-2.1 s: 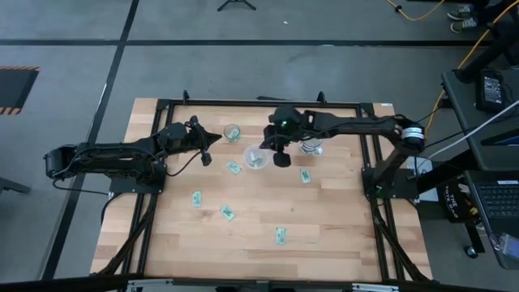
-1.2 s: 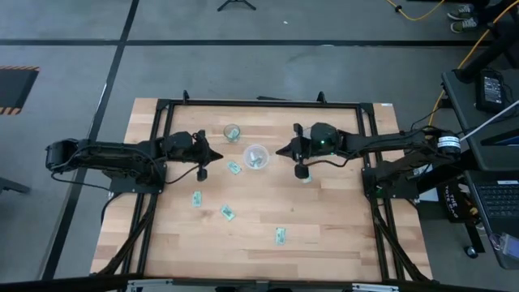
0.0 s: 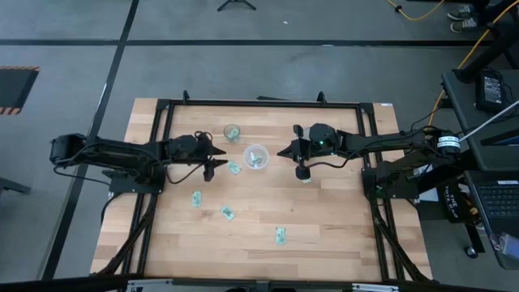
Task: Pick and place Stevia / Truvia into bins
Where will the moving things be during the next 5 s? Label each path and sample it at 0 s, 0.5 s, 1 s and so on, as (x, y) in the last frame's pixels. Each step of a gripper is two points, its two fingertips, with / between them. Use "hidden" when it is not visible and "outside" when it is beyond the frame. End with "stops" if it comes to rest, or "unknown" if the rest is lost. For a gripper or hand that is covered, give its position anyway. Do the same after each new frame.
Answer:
robot's left gripper: (226, 153)/(228, 161) (230, 157)/(233, 163) (229, 155)/(233, 161) (228, 157)/(232, 163) (228, 159)/(232, 166) (227, 159)/(231, 166) (230, 158)/(233, 165) (229, 162)/(233, 168) (230, 164)/(232, 169) (231, 169)/(231, 169) (226, 166)/(226, 166)

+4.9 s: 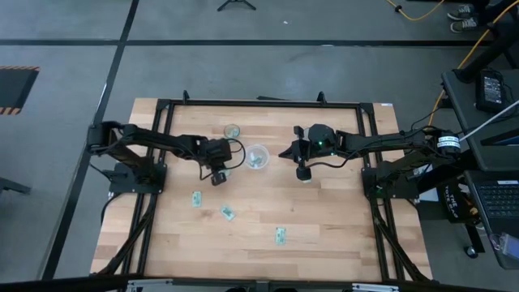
green sweetener packet: (225, 170) (229, 161) (234, 147) (236, 135) (235, 133) (235, 132) (234, 133) (233, 133) (233, 134) hidden hidden
robot's left gripper: (225, 167)/(225, 167) (231, 157)/(231, 157) (233, 142)/(233, 142) (234, 131)/(234, 131) (230, 128)/(230, 128) (231, 128)/(231, 128) (230, 132)/(230, 132) (230, 132)/(230, 133) (229, 130)/(232, 135) (229, 127)/(231, 131) (230, 135)/(230, 135)

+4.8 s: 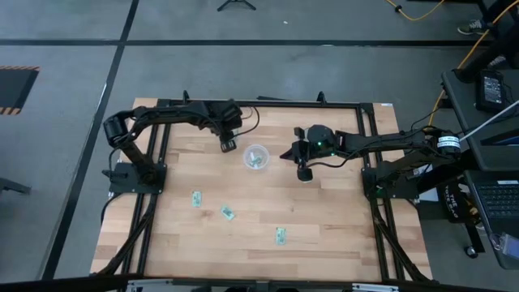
robot's left gripper: (230, 133)/(231, 136) (227, 140)/(227, 140) (232, 163)/(232, 163) (232, 174)/(232, 175) stops
robot's right gripper: (280, 158)/(280, 157) (285, 162)/(285, 161) (288, 165)/(288, 164) (296, 176)/(296, 176) (301, 174)/(301, 173) (305, 178)/(309, 172) (304, 179)/(309, 172) (304, 179)/(309, 172) (304, 177)/(305, 175) stops

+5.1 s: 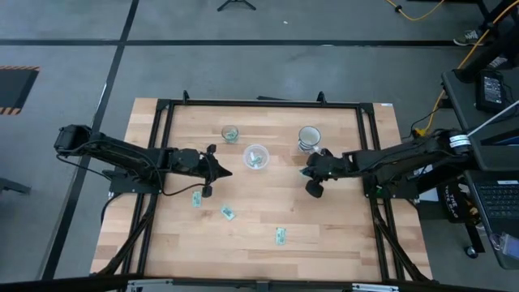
green sweetener packet: (305, 173) (291, 166) (275, 163) hidden (254, 159) (254, 159) (255, 160) (255, 160) (255, 160) (255, 161) hidden
robot's right gripper: (303, 174)/(303, 174) (293, 166)/(293, 166) (271, 164)/(271, 164) (258, 161)/(258, 161) (257, 157)/(257, 157) (255, 157)/(255, 156) (255, 158)/(255, 156) (256, 158)/(256, 157) (257, 160)/(257, 156) (257, 162)/(259, 153) (260, 171)/(260, 165)

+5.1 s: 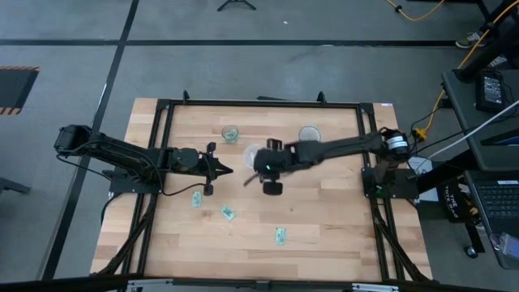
robot's left gripper: (234, 171)/(234, 171) (232, 180)/(232, 180) (229, 188)/(229, 188) stops
robot's right gripper: (261, 173)/(262, 167) (265, 197)/(265, 196) (279, 215)/(279, 215) (283, 241)/(283, 241) (281, 247)/(282, 245) (276, 251)/(278, 242) (279, 247)/(281, 238) (277, 245)/(280, 235) (278, 245)/(281, 236) (280, 241)/(280, 240) (277, 234)/(277, 234)

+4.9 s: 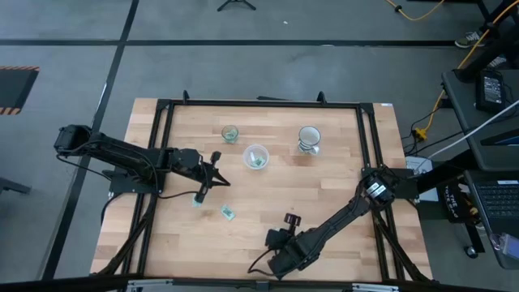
green sweetener packet: hidden (278, 216) (284, 193) (277, 180) (270, 170) (264, 162) (260, 160) (257, 158) stops
robot's left gripper: (231, 185)/(230, 185) (231, 184)/(231, 185) (232, 178)/(232, 178) (231, 166)/(231, 166) (233, 163)/(233, 163) stops
robot's right gripper: (278, 236)/(278, 236) (279, 219)/(279, 219) (281, 195)/(281, 195) (277, 176)/(277, 176) (271, 174)/(271, 174) (267, 162)/(267, 162) (258, 161)/(258, 161) (256, 160)/(256, 160) (256, 161)/(256, 159) (257, 162)/(256, 156) (261, 164)/(261, 163)

